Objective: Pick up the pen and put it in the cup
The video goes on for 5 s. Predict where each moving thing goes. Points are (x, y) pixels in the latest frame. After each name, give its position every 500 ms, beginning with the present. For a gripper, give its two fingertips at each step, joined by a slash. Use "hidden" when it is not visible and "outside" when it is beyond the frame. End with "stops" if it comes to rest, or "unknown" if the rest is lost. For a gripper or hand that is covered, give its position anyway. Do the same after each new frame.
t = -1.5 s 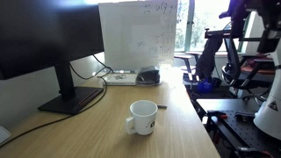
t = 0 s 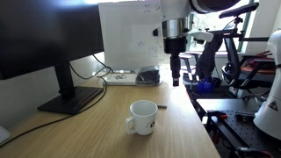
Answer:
grey pen with black cap: (151, 106) (151, 106) (151, 106) (151, 106) (151, 105) (146, 100) (143, 92) (143, 86) (146, 81) (149, 75) (145, 83)
gripper: (175, 76)/(176, 86) (164, 91)/(164, 102) (162, 91)/(161, 102) (152, 97)/(150, 106) (147, 103)/(146, 107) (140, 101)/(139, 103) (137, 88)/(137, 89) (134, 84)/(133, 84) (140, 77)/(139, 77) (144, 70)/(143, 71) (137, 76)/(136, 78)

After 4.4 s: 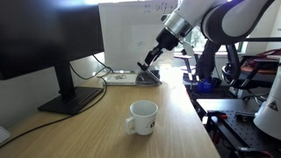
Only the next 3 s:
grey pen with black cap: (149, 73) (146, 82) (139, 86) (135, 89) (135, 93) (139, 104) (140, 109)
gripper: (144, 68)/(143, 69) (139, 77)/(137, 79) (133, 78)/(131, 80) (128, 82)/(126, 84) (130, 86)/(127, 88) (136, 87)/(128, 92) (146, 79)/(130, 86)

